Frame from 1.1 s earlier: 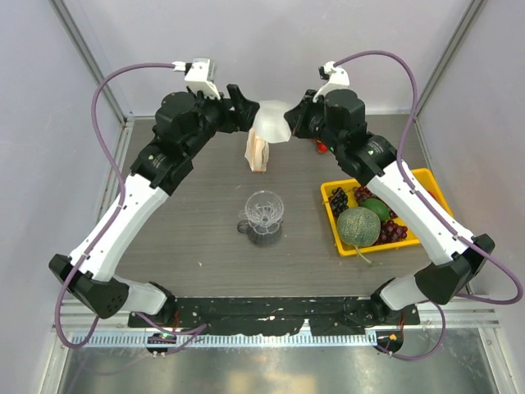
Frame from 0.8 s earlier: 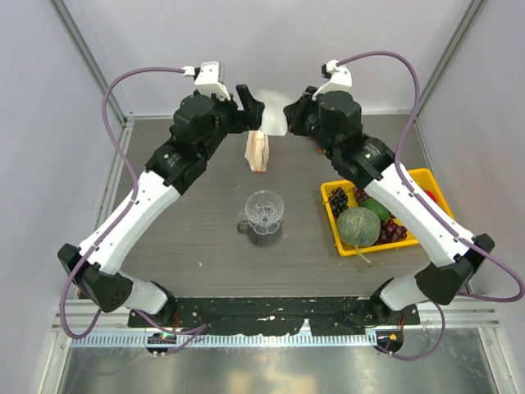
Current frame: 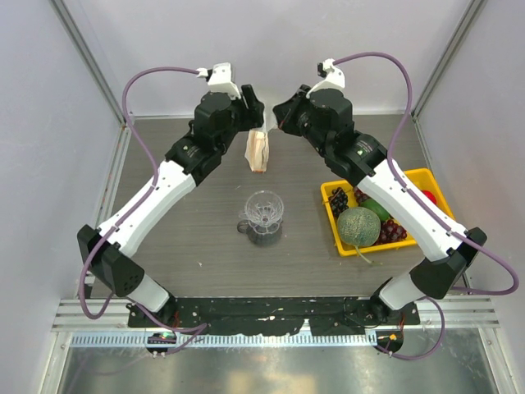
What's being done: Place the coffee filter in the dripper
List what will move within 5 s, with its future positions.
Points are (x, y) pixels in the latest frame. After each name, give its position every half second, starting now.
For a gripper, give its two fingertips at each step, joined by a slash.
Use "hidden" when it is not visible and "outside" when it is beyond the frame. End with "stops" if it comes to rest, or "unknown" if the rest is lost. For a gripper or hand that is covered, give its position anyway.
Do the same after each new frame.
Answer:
white paper coffee filter: (265, 117) (258, 119) (251, 121) (246, 125) (252, 133) (252, 138) (252, 145) (251, 151) (249, 172) (250, 201) (262, 197)
robot's left gripper: (243, 106)/(262, 104) (248, 106)/(256, 106) (251, 107)/(251, 107) (259, 117)/(259, 117) (266, 129)/(266, 129) (267, 132)/(267, 132) (260, 128)/(264, 132) (249, 131)/(249, 131) (240, 156)/(240, 156) (247, 190)/(247, 190) (255, 192)/(255, 192)
robot's right gripper: (276, 109)/(276, 109) (276, 109)/(277, 109) (278, 101)/(301, 99) (292, 131)/(300, 105) (280, 147)/(281, 125) (277, 137)/(277, 131) (279, 135)/(279, 134) (280, 137)/(280, 136) (300, 140)/(311, 111) (298, 157)/(311, 136) (303, 160)/(318, 142)

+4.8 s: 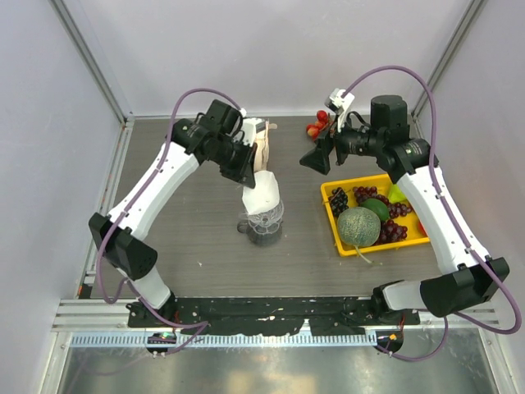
white paper coffee filter: (261, 193) (263, 205) stops
robot's left gripper: (254, 185)/(255, 185) (247, 191)/(265, 197) (250, 194)/(252, 194) (255, 203)/(256, 203) (254, 209)/(255, 209) (254, 209)/(255, 209) (254, 210)/(256, 210) (254, 209)/(257, 211) (246, 190)/(253, 196) (216, 142)/(230, 151) (180, 157)/(203, 157)
robot's right gripper: (302, 161)/(316, 142) (304, 166)/(316, 148) (282, 187)/(284, 178) (276, 211)/(277, 203) (276, 214)/(277, 206) (275, 216)/(276, 207) (273, 217)/(274, 208) (269, 215)/(270, 206) (267, 201)/(268, 190) (296, 138)/(304, 127) (339, 152)/(361, 145)

